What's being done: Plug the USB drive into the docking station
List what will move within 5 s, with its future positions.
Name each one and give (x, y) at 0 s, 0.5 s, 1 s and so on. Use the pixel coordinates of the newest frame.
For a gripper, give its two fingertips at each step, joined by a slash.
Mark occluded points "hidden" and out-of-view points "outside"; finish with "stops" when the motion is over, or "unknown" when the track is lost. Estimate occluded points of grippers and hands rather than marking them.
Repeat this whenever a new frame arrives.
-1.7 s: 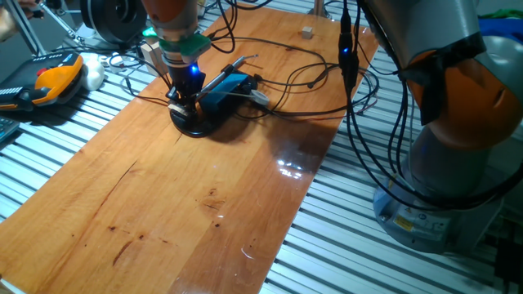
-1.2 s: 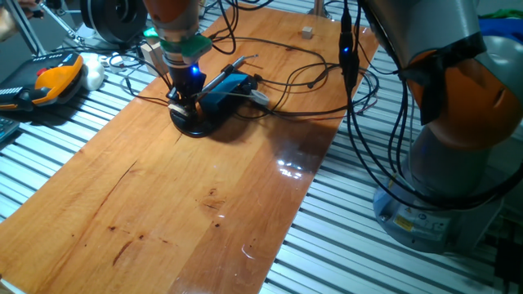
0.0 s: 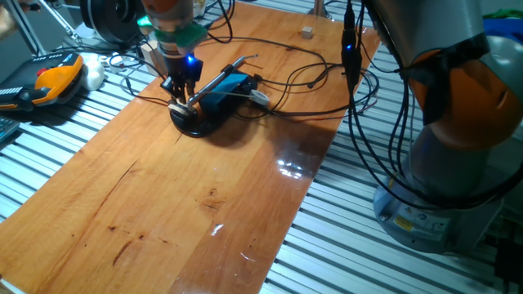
gripper: (182, 101)/(189, 95) (181, 90)/(188, 84) (189, 76)/(189, 76) (196, 71)/(196, 71) stops

